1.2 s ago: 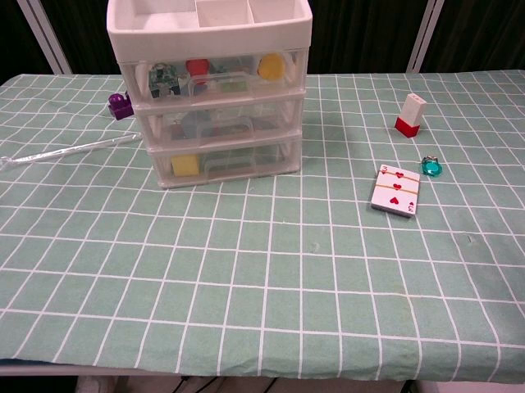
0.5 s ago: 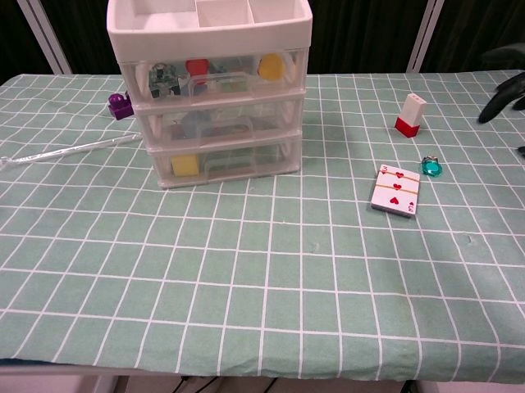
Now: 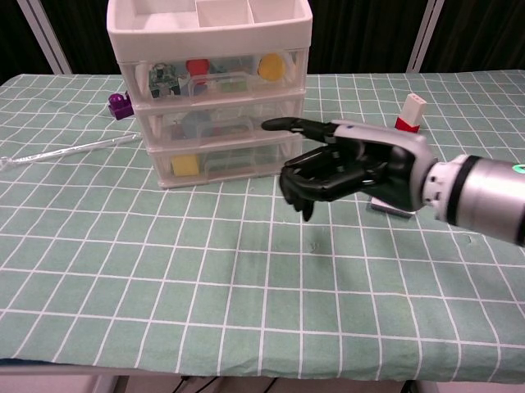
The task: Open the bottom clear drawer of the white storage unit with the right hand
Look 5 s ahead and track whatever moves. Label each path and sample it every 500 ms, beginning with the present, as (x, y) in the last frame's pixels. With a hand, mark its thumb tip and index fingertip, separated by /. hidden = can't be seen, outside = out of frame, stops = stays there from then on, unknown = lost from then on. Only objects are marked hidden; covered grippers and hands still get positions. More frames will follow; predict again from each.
white storage unit: (217, 88) (215, 88) (211, 86) (202, 85) (202, 85) (202, 85) (202, 85) (202, 86) (204, 89) stops
clear plastic drawer: (220, 119) (218, 118) (214, 116) (206, 119) (206, 132) (205, 138) (205, 138) (206, 143) (211, 168) stops
white die: hidden hidden hidden hidden (199, 119) (199, 125) (199, 125) (199, 131) (203, 156) stops
blue and white block: (196, 124) (195, 123) (194, 120) (188, 119) (182, 117) (180, 116) (180, 116) (181, 121) (184, 139) stops
green and white tube: hidden hidden hidden hidden hidden (232, 110) (232, 106) (234, 111) (242, 143) (247, 184) (248, 196)
metal bead chain: hidden hidden hidden hidden (149, 120) (148, 124) (148, 124) (148, 129) (148, 154) (148, 159) (148, 159)
five-fingered robot hand: (285, 174)/(262, 125) (231, 174)/(217, 133) (207, 170)/(194, 134) (202, 172)/(185, 140) (219, 193)/(193, 151) (254, 198)/(215, 140) (278, 158)/(244, 111) (286, 173)/(250, 147) (312, 196)/(264, 163) (319, 164)/(259, 123) (277, 153)/(215, 126)

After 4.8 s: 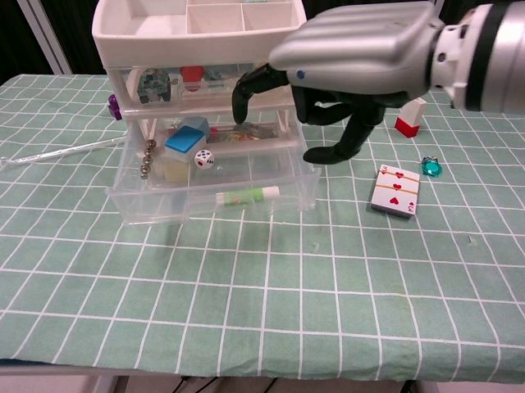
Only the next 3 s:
white die: (204, 159) (204, 159) (204, 159) (204, 160) (191, 147) (329, 103) (352, 172)
five-fingered robot hand: (305, 156)/(239, 121) (235, 149)/(180, 134) (227, 163)/(182, 153) (214, 165)/(195, 161) (201, 151)/(183, 147) (337, 110)/(319, 100) (364, 174)/(337, 158)

